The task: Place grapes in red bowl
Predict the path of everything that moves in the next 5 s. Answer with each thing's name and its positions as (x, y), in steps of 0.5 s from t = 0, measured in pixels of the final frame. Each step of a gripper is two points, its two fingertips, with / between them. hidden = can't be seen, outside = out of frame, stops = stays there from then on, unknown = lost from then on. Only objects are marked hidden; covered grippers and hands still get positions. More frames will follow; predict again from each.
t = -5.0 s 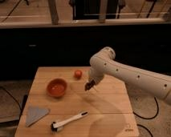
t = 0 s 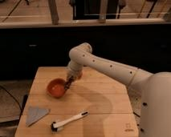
bunch of dark grapes: (69, 83) (68, 83) (67, 83) (66, 84) (65, 84) (64, 84) (63, 84) (63, 84) (62, 85) (61, 85) (60, 85)
robot's right gripper: (70, 82)/(69, 82) (69, 81)/(68, 81) (68, 81)/(67, 81) (66, 81)/(65, 81) (65, 81)/(64, 81) (64, 81)/(62, 81) (62, 82)/(61, 82) (62, 82)/(61, 82) (61, 83)/(60, 83) stops

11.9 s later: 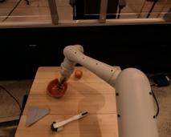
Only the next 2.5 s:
robot's right gripper: (66, 83)/(55, 84) (68, 82)/(52, 83) stops

